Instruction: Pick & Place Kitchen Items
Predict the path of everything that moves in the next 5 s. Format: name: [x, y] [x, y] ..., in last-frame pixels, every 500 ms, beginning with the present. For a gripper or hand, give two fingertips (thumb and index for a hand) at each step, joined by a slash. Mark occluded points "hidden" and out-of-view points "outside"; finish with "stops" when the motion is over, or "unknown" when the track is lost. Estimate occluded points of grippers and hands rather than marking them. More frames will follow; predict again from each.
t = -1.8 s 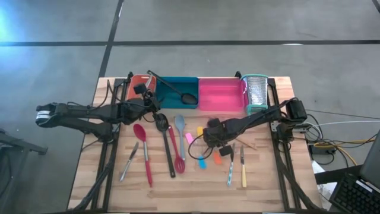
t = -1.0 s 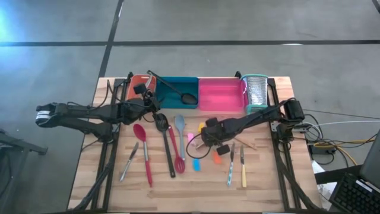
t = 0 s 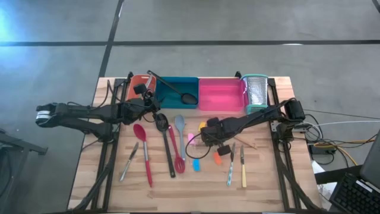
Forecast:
wooden-handled knife: [213, 139] [213, 139] [213, 139] [213, 138] [213, 136] hidden [213, 114] [213, 107] stops
robot's left gripper: [161, 91]/[164, 96] [161, 91]/[164, 96] [161, 91]/[164, 96] [161, 91]/[164, 96] [161, 91]/[164, 96] [161, 91]/[164, 96] [165, 96]/[168, 101] [174, 97]/[177, 101] [191, 108]/[192, 113] [195, 110]/[195, 115] [195, 112]/[196, 116]
robot's right gripper: [214, 139]/[214, 139] [213, 139]/[213, 139] [214, 140]/[214, 138] [214, 140]/[214, 139] [212, 138]/[212, 138] [214, 127]/[214, 127] [212, 114]/[212, 113] [211, 109]/[211, 108] stops

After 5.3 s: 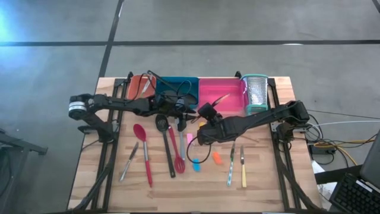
wooden-handled knife: [211, 108] [209, 108] [206, 108] [207, 107] [208, 107] [195, 100] [178, 92] [161, 83] [150, 79] [147, 82] [144, 86]
robot's left gripper: [195, 113]/[196, 117] [195, 114]/[196, 118] [195, 114]/[195, 119] [195, 114]/[195, 115] [195, 114]/[196, 115] [191, 104]/[191, 104] [172, 89]/[172, 90] [152, 87]/[153, 88] [143, 90]/[143, 90] [138, 94]/[139, 94] [137, 97]/[137, 97]
robot's right gripper: [208, 110]/[208, 109] [208, 110]/[207, 109] [204, 108]/[203, 108] [203, 108]/[203, 108] [204, 109]/[203, 107] [214, 107]/[215, 102] [225, 106]/[227, 102] [230, 103]/[232, 99] stops

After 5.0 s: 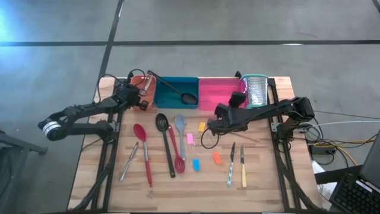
gray spatula with wooden handle: [233, 133] [233, 133] [233, 133] [233, 133] [233, 133] [233, 133] [233, 133] [233, 133] [233, 132] [233, 132] [233, 117]
robot's left gripper: [137, 97]/[137, 97] [135, 96]/[139, 98] [139, 94]/[143, 96] [153, 93]/[155, 96] [160, 105]/[161, 109] stops
robot's right gripper: [230, 103]/[232, 98] [230, 102]/[232, 98] [230, 102]/[232, 98] [230, 102]/[232, 98] [232, 107]/[233, 103] [227, 127]/[227, 122] [228, 128]/[228, 122] [227, 132]/[228, 126] [228, 133]/[229, 128] [228, 131]/[228, 129] [227, 129]/[228, 128]

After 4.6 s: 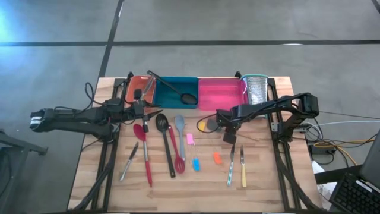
gray spatula with wooden handle: [233, 132] [233, 113] [234, 94] [233, 77] [231, 78] [226, 85] [224, 87] [223, 89] [221, 90] stops
hand on the right: outside outside outside [249, 213]/[254, 206] [241, 213]/[245, 206] [237, 213]/[241, 209] [235, 213]/[238, 209] [233, 213]/[236, 207] [231, 213]/[234, 204] [232, 213]/[235, 206] outside
robot's right gripper: [228, 131]/[228, 130] [227, 128]/[227, 127] [228, 101]/[228, 99] [228, 78]/[227, 77] [227, 83]/[226, 82] [222, 91]/[221, 90] [221, 95]/[220, 94] [219, 96]/[218, 95] [220, 96]/[219, 94] [223, 94]/[219, 89] [223, 92]/[220, 87]

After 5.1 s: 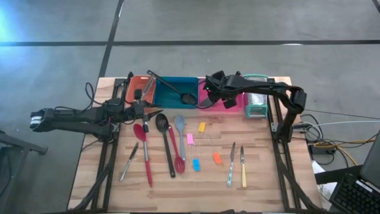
robot's left gripper: [162, 105]/[163, 109] [162, 105]/[163, 109] [162, 105]/[163, 110] [162, 106]/[163, 110] [153, 113]/[154, 116] [150, 135]/[150, 139] [150, 148]/[149, 150] [146, 154]/[143, 159] [150, 157]/[146, 162] [148, 157]/[144, 162] [149, 156]/[145, 159]
robot's right gripper: [223, 92]/[221, 86] [221, 94]/[220, 87] [216, 106]/[215, 100] [213, 115]/[214, 110] [215, 116]/[216, 112] [215, 116]/[215, 112] [215, 116]/[215, 112] [214, 116]/[215, 112] [212, 115]/[213, 111] stops

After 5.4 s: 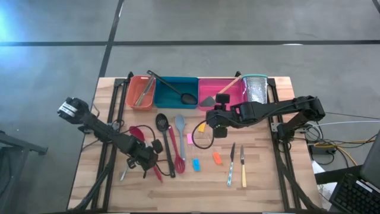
red spoon with metal neck: [147, 152] [147, 151] [150, 134] [154, 117] [160, 99] [166, 82] [167, 74] [169, 76] [170, 79] stops
robot's left gripper: [153, 156]/[151, 158] [154, 154]/[151, 156] [159, 139]/[157, 141] [160, 114]/[161, 116] [165, 97]/[166, 99] [162, 76]/[163, 77] [165, 66]/[166, 67] [167, 71]/[168, 72] [166, 74]/[167, 74] [164, 78]/[165, 77] [164, 79]/[167, 77]
robot's right gripper: [211, 114]/[211, 111] [211, 115]/[211, 111] [211, 114]/[211, 111] [215, 114]/[215, 111] [223, 110]/[223, 107] [226, 107]/[227, 105] stops

